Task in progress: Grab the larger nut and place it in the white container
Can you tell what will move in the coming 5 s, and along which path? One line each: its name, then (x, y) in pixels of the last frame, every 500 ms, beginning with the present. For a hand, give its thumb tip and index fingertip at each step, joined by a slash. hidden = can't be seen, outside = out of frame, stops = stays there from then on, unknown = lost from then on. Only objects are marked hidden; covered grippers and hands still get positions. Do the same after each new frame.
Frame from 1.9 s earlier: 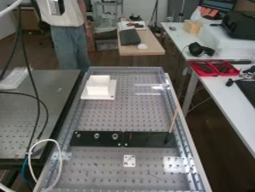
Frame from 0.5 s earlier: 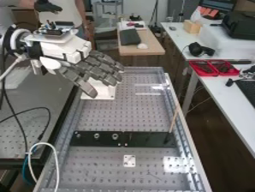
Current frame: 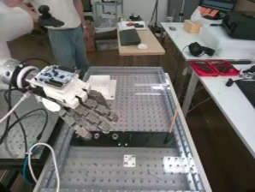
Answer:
five-fingered robot hand: (90, 112)/(109, 108) (88, 129)/(101, 123) (91, 133)/(101, 129) (93, 137)/(102, 132) (93, 138)/(102, 133) (94, 138)/(101, 134) (94, 138)/(101, 134) (94, 138)/(100, 134) (94, 138)/(100, 135) (94, 137)/(100, 134) (99, 110)/(106, 106)
human hand, gloved on the left: (57, 26)/(64, 24) (58, 33)/(65, 31) (58, 36)/(64, 34) (60, 38)/(66, 35) (60, 38)/(66, 35) (60, 38)/(66, 36) (60, 38)/(66, 36) (60, 39)/(66, 37) (61, 40)/(67, 38) (61, 38)/(67, 36) (63, 29)/(69, 25)

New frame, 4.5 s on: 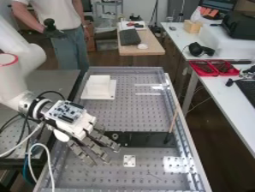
five-fingered robot hand: (94, 137)/(100, 134) (99, 110)/(106, 106) (104, 83)/(112, 79) (108, 62)/(116, 59) (107, 67)/(114, 64) (103, 72)/(112, 67) (97, 77)/(108, 68) (101, 58)/(123, 48) (105, 43)/(137, 32) (106, 45)/(139, 35) (107, 52)/(139, 44)
human hand, gloved on the left: (61, 38)/(67, 36) (63, 29)/(69, 25) (66, 20)/(72, 15) (67, 13)/(74, 8) (66, 17)/(72, 14) (65, 19)/(72, 16) (64, 18)/(71, 15) outside outside outside outside
human hand, bare on the right: (86, 38)/(88, 42) outside outside outside (86, 35)/(89, 39) (89, 35)/(92, 39) (94, 34)/(97, 39) (102, 26)/(106, 29) (105, 19)/(111, 22) outside outside

